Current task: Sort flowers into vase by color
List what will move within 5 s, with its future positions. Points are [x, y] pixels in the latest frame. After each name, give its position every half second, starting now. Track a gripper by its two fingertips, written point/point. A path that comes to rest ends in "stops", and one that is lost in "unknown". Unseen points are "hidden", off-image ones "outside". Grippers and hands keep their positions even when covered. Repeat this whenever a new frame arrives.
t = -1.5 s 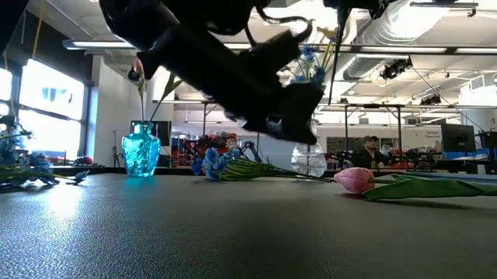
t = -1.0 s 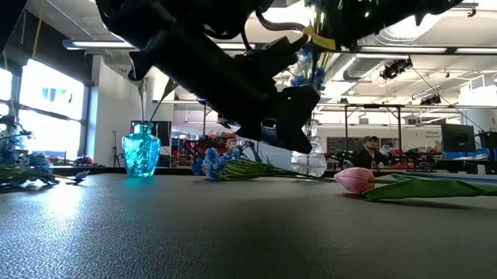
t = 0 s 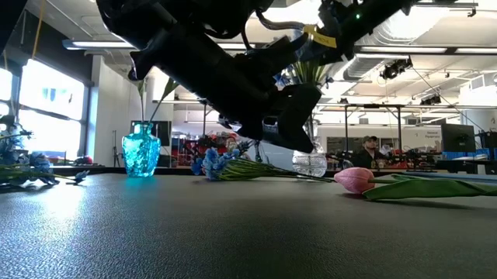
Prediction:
blue flower bunch: [312, 79] [312, 82] [312, 85] [313, 91] stops
pink tulip: [415, 186] [415, 186] [415, 186] [415, 186] [415, 186] [415, 186] [414, 186] [384, 159] [349, 87] [359, 40] [359, 40]
left gripper: [312, 150]/[301, 144] [313, 150]/[302, 144] [314, 150]/[302, 143] [311, 145]/[299, 139] [284, 114]/[270, 111] [220, 70]/[209, 72] [236, 80]/[226, 84] [264, 94]/[254, 98] [256, 96]/[246, 97] [290, 56]/[282, 56] [323, 9]/[315, 9]
right gripper: [298, 60]/[302, 56] [303, 62]/[309, 60] [308, 65]/[315, 64] [319, 47]/[332, 56] [346, 25]/[354, 37] [392, 94]/[408, 96] [440, 180]/[479, 182] [398, 169]/[417, 175] [334, 76]/[339, 81] [326, 4]/[330, 8] [325, 3]/[329, 7]

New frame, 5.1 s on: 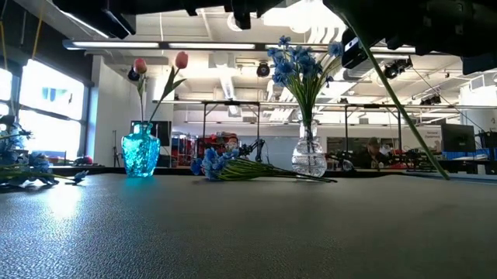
pink tulip: [360, 40] [346, 38] [333, 36] [280, 27] [168, 6] [158, 13] [148, 20] [150, 34] [153, 38] [148, 34] [147, 29]
left gripper: [330, 0]/[322, 0] outside outside outside outside outside [151, 5]/[145, 7] [154, 11]/[148, 14] [157, 10]/[151, 13] [151, 6]/[145, 9] outside
right gripper: [325, 3]/[329, 7] [324, 2]/[330, 6] [323, 1]/[330, 5] [333, 3]/[333, 14] [356, 12]/[337, 38] [352, 17]/[333, 43] [347, 22]/[329, 47] [346, 23]/[328, 48] [345, 24]/[328, 48] stops

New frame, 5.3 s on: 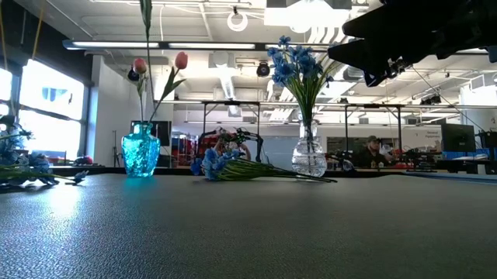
pink tulip: [147, 26] [143, 48] [150, 62] [153, 76] [152, 81] stops
blue flower bunch: [244, 167] [244, 167] [244, 167] [244, 167] [244, 167] [244, 167] [243, 167] [241, 167] [234, 167] [209, 166] [201, 167]
pink tulip: [252, 172] [252, 172] [252, 172] [252, 172] [252, 172] [252, 172] [252, 172] [250, 172] [244, 172] [224, 172] [217, 175]
left gripper: outside [148, 20]/[141, 22] [155, 26]/[147, 29] [155, 16]/[145, 21] [162, 7]/[153, 9] outside outside outside outside outside outside
right gripper: [342, 28]/[327, 52] [342, 28]/[327, 52] [342, 33]/[327, 56] [339, 44]/[328, 65] [343, 110]/[342, 122] [335, 164]/[340, 169] [320, 179]/[326, 183] [319, 181]/[324, 184] [318, 176]/[323, 181] [314, 152]/[319, 159] [287, 144]/[292, 150]

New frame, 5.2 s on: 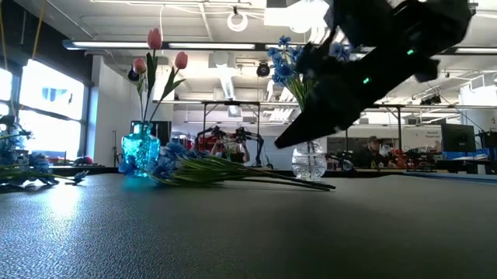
blue flower bunch: [199, 168] [199, 168] [248, 171] [297, 173] [336, 175] [334, 175] [313, 123] [316, 31] [359, 7] stops
left gripper: outside outside outside outside outside outside outside outside [291, 7]/[277, 15] [343, 0]/[336, 0] [349, 0]/[345, 0]
right gripper: [274, 143]/[279, 148] [257, 174]/[261, 178] [302, 170]/[306, 174] [347, 166]/[351, 170] [380, 167]/[385, 171] [364, 182]/[369, 185] [334, 139]/[338, 143] [326, 42]/[331, 45] [356, 0]/[362, 0] [360, 0]/[367, 0] [361, 0]/[367, 0]

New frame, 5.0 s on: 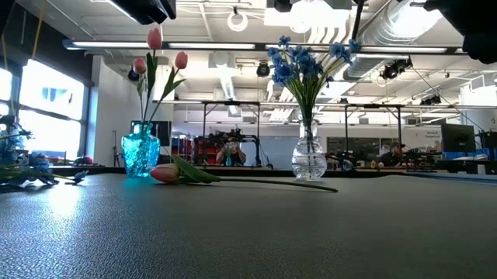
blue flower bunch: [360, 5] [297, 5] [282, 5] [284, 5] [291, 6] [332, 12] [350, 34] [331, 50] [318, 63] [308, 76] [310, 78]
left gripper: [349, 0]/[345, 0] outside outside outside outside outside [280, 32]/[277, 37] [281, 32]/[277, 38] [284, 32]/[276, 38] [289, 32]/[275, 36] [288, 32]/[274, 36]
right gripper: [361, 0]/[367, 0] [326, 0]/[331, 0] [307, 0]/[311, 0] [294, 0]/[297, 2] outside outside [340, 37]/[344, 41] [322, 49]/[326, 54] [313, 64]/[317, 68] [308, 80]/[313, 83] [307, 77]/[311, 80]

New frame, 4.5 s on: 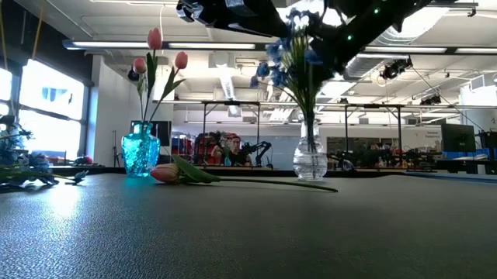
blue flower bunch: [308, 76] [310, 78] [312, 79] [311, 81] [309, 86] [312, 83] stops
pink tulip: [215, 177] [215, 177] [215, 177] [215, 177] [215, 177] [215, 177] [215, 177] [215, 177] [215, 177] [209, 177] [182, 178]
left gripper: [289, 32]/[275, 36] [288, 32]/[274, 36] [288, 31]/[274, 36] [290, 30]/[275, 35] [291, 30]/[276, 35] [291, 30]/[276, 35] [284, 32]/[268, 36] [263, 55]/[247, 59] [191, 105]/[177, 107] [128, 143]/[114, 142] [145, 138]/[129, 140]
right gripper: [308, 80]/[313, 83] [307, 77]/[311, 80] [305, 72]/[310, 76] [306, 72]/[311, 75] [310, 78]/[315, 81] [317, 46]/[327, 57] [335, 40]/[344, 47] [359, 52]/[365, 56] [336, 118]/[341, 122] [289, 171]/[294, 175] [237, 141]/[244, 147]

